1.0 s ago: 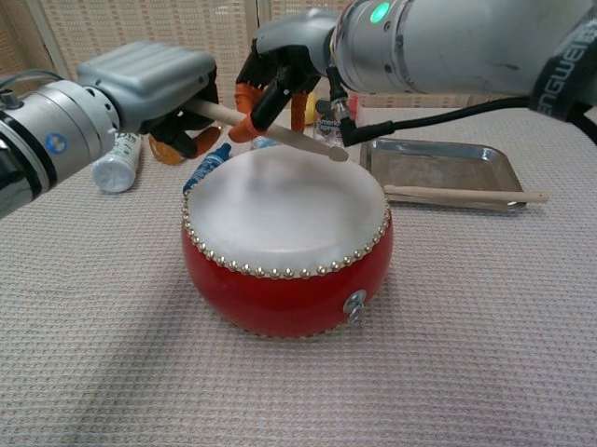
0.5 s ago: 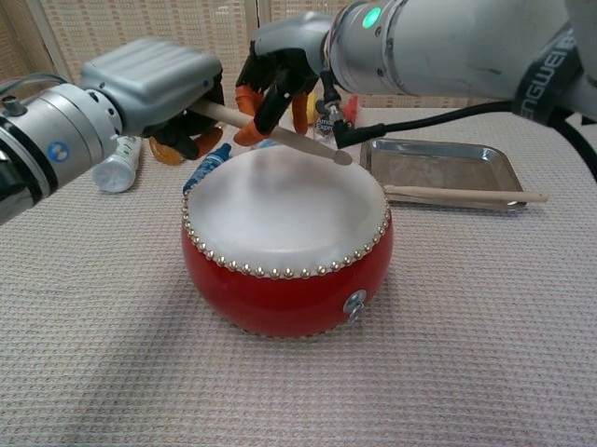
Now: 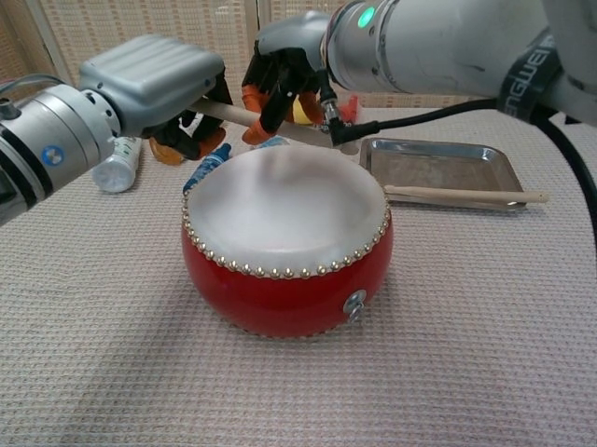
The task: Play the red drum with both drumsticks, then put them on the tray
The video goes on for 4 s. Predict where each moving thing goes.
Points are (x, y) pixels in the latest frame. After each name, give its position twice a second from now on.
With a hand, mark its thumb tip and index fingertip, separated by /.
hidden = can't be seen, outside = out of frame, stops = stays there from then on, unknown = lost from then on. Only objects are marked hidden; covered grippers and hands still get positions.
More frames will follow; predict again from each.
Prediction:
wooden drumstick: (257, 121) (263, 111) (270, 102) (326, 80) (420, 79) (462, 125) (463, 157) (453, 178) (453, 174)
left robot hand: (223, 133)/(227, 106) (210, 146)/(230, 83) (191, 153)/(224, 71) (150, 146)/(185, 68) (101, 132)/(128, 54) (61, 131)/(84, 52) (46, 128)/(67, 48) (41, 123)/(62, 43) (34, 117)/(49, 35)
right robot hand: (245, 139)/(253, 110) (255, 130)/(263, 100) (267, 121)/(275, 91) (321, 100)/(332, 70) (410, 98)/(422, 72) (459, 139)/(469, 120) (468, 168)/(470, 150) (465, 181)/(449, 135) (467, 151)/(447, 96)

